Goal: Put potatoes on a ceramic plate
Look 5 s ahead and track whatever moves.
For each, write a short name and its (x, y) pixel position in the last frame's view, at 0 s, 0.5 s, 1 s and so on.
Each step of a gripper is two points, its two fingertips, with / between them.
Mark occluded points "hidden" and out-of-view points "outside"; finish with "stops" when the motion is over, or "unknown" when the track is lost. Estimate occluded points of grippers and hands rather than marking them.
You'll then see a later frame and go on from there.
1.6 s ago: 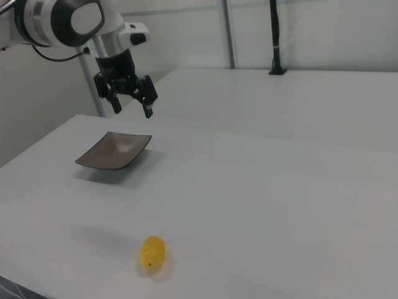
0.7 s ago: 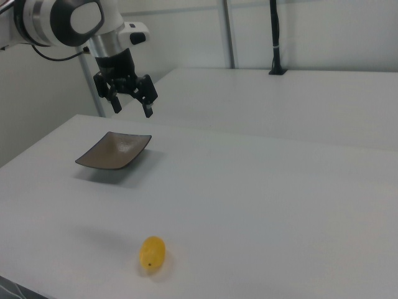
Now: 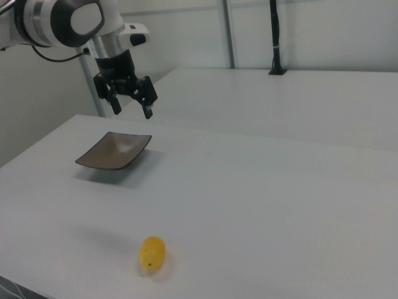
yellow potato: (152, 253) (152, 253) (152, 253) (152, 253) (152, 253) (152, 253) (152, 253) (152, 253) (152, 253) (154, 244) (156, 234)
gripper: (149, 117)/(120, 113) (142, 123)/(113, 119) (136, 130)/(107, 126) (127, 143)/(98, 138) (121, 173)/(91, 166) (124, 201)/(93, 196) (147, 225)/(114, 223) (164, 238)/(132, 238) (173, 250)/(142, 251) (172, 255)/(144, 257) (170, 254)/(149, 255)

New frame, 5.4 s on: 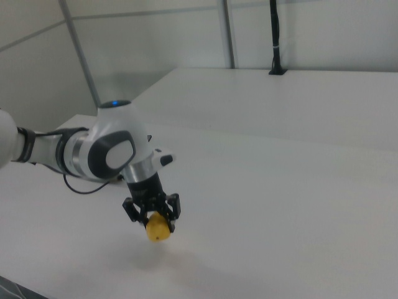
yellow potato: (158, 227) (152, 184) (146, 141) (134, 126) (121, 127) (112, 137) (112, 144) (114, 149) stops
gripper: (173, 234)/(152, 235) (170, 180)/(149, 180) (162, 140)/(143, 139) (145, 129)/(129, 127) (134, 128)/(121, 123) (122, 140)/(109, 135) (121, 148)/(108, 143) (125, 150)/(105, 142) (128, 137)/(109, 130) (129, 119)/(110, 112) (123, 113)/(106, 104)

